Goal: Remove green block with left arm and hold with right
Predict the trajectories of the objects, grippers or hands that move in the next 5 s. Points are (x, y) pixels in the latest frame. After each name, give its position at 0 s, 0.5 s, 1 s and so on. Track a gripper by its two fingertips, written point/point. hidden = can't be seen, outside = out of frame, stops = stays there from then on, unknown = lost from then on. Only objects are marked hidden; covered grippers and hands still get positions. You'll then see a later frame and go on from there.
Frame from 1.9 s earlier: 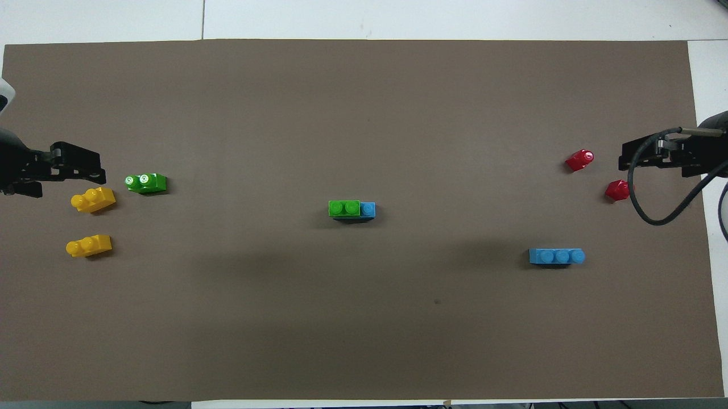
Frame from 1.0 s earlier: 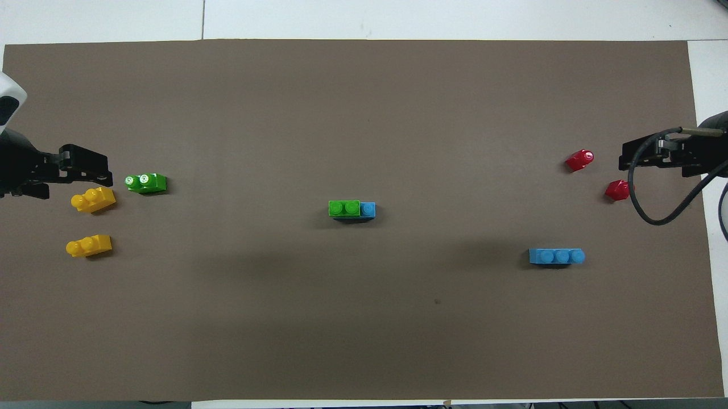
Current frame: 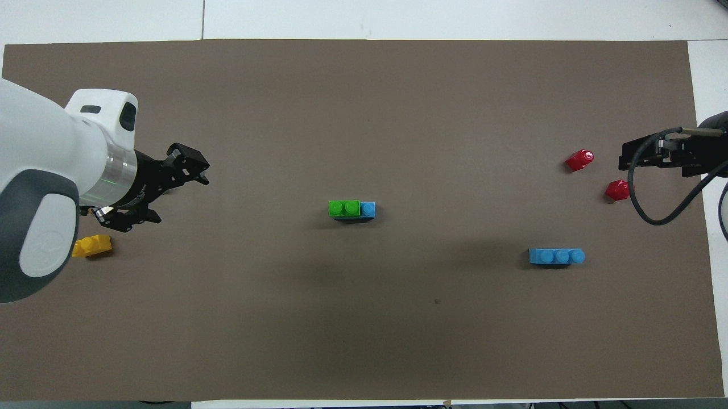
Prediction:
robot's left gripper: (199, 179)/(154, 214) (219, 162)/(197, 212) (242, 163)/(232, 213) (248, 163)/(245, 214) (279, 172)/(285, 220) (263, 166)/(271, 213) (263, 169)/(271, 216) (269, 175)/(276, 221) (279, 182)/(289, 227) (291, 185)/(304, 228) (316, 192)/(331, 233)
robot's right gripper: (684, 169)/(624, 163) (678, 173)/(620, 159) (613, 195)/(579, 150) (515, 218)/(498, 169) (460, 219)/(453, 171) (429, 223)/(425, 179) (403, 226)/(402, 183) (390, 226)/(391, 184) (382, 226)/(383, 186) (370, 229)/(371, 189) (367, 230)/(368, 192)

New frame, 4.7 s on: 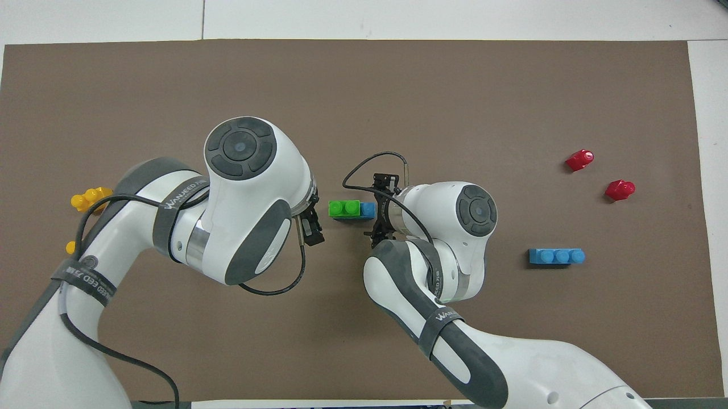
green block: (345, 209) (345, 209) (348, 207) (349, 206) (349, 206) hidden hidden hidden hidden hidden (282, 203)
long blue block: (353, 211) (353, 211) (355, 208) (356, 207) (355, 207) (353, 208) (351, 208) (351, 209) (350, 206) (349, 203) (358, 192)
robot's left gripper: (300, 184)/(315, 227) (317, 190)/(333, 230) (315, 184)/(331, 224) (322, 190)/(337, 230) (330, 192)/(345, 232) (335, 184)/(351, 223) (334, 187)/(350, 225) (338, 196)/(345, 214) (337, 193)/(344, 211) (328, 186)/(332, 202) (280, 190)/(281, 207)
robot's right gripper: (368, 231)/(369, 191) (367, 228)/(367, 194) (369, 217)/(369, 200) (370, 213)/(371, 198) (369, 214)/(370, 199) (365, 216)/(367, 201) (364, 214)/(366, 199) (364, 215)/(366, 201) (363, 213)/(365, 198) (363, 212)/(365, 197) (365, 202)/(366, 188)

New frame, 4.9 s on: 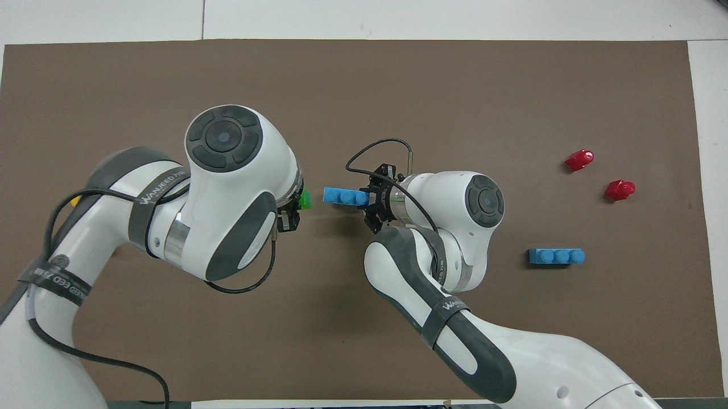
green block: (296, 200) (221, 217) (149, 239) (144, 239) (146, 240) stops
long blue block: (346, 197) (410, 173) (507, 176) (539, 193) (539, 197) stops
robot's left gripper: (292, 187)/(294, 204) (215, 202)/(209, 219) (147, 232)/(132, 243) (147, 236)/(130, 241) (152, 239)/(136, 241) (147, 241)/(131, 244) (151, 232)/(108, 240) (87, 216)/(31, 225) (76, 206)/(15, 215) (74, 194)/(11, 202) (70, 191)/(5, 199)
robot's right gripper: (361, 206)/(363, 191) (418, 178)/(419, 162) (528, 175)/(524, 159) (557, 196)/(554, 182) (552, 201)/(548, 186) (554, 204)/(548, 180) (566, 200)/(557, 161) (602, 183)/(583, 134) (676, 174)/(620, 151) (705, 191)/(642, 180) (711, 190)/(647, 181)

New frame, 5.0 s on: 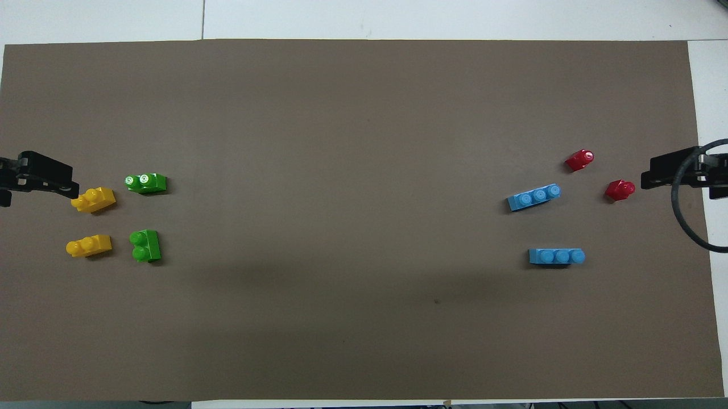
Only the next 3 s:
robot's right gripper: (711, 191)/(647, 181) (719, 191)/(653, 181) (724, 191)/(657, 182) stops

